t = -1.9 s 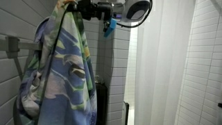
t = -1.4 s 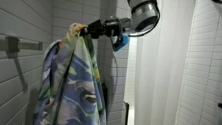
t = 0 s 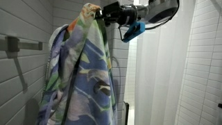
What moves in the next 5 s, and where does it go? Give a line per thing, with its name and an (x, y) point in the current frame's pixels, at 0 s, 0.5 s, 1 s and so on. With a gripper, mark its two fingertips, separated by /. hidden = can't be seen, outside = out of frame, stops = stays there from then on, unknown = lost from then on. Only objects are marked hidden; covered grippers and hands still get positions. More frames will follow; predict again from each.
colorful patterned towel: (80, 78) (72, 74) (62, 69) (53, 70) (44, 71) (44, 70) (41, 74) (39, 79) (36, 84) (36, 87) (36, 88)
gripper: (90, 19)/(90, 16) (88, 10)/(89, 7) (80, 3)/outside (68, 5)/(68, 1) (58, 7)/(59, 4) (56, 9)/(56, 6) (54, 18)/(54, 15) (45, 33)/(45, 31) (42, 42)/(41, 40) (42, 54)/(41, 52) (41, 56)/(40, 54)

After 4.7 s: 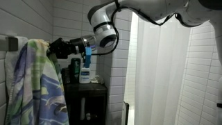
gripper: (41, 56)/(40, 54) (41, 57)/(40, 55) (49, 64)/(44, 57) (57, 68)/(51, 57) (66, 70)/(60, 60) (75, 68)/(66, 62) (78, 70)/(67, 68) (74, 67)/(61, 67) (67, 66)/(54, 66) (67, 70)/(53, 71) (68, 69)/(54, 71)

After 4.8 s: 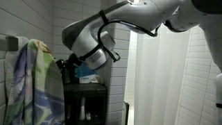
gripper: (66, 70)/(53, 71) (79, 64)/(68, 66) (77, 65)/(65, 66) (74, 67)/(60, 69) (76, 69)/(62, 71) (76, 69)/(62, 71) (76, 69)/(62, 71) (71, 70)/(56, 72) (69, 70)/(53, 71) (86, 80)/(73, 80) (85, 79)/(72, 76)

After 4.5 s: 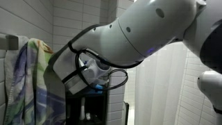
gripper: (87, 81)/(74, 80) (84, 79)/(71, 76) (82, 72)/(69, 67) (80, 68)/(68, 62) (80, 65)/(70, 58) (83, 64)/(73, 58) (85, 65)/(75, 60) (83, 64)/(71, 59) (88, 64)/(78, 60) (87, 65)/(76, 62) (83, 71)/(72, 69)

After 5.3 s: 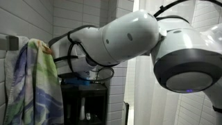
gripper: (79, 72)/(66, 69) (69, 71)/(56, 65) (67, 68)/(54, 62) (67, 60)/(56, 52) (69, 59)/(60, 49) (70, 62)/(63, 51) (72, 63)/(64, 53) (70, 68)/(62, 57) (65, 75)/(58, 62) (59, 72)/(54, 59) (51, 66)/(47, 52)

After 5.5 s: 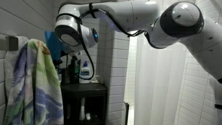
gripper: (47, 63)/(45, 49) (41, 64)/(41, 51) (44, 66)/(44, 59) (50, 65)/(50, 65) (56, 64)/(56, 64) (55, 63)/(55, 62) (42, 62)/(41, 54) (39, 65)/(39, 61) (39, 66)/(39, 66) (40, 71)/(40, 71) (46, 73)/(46, 72)

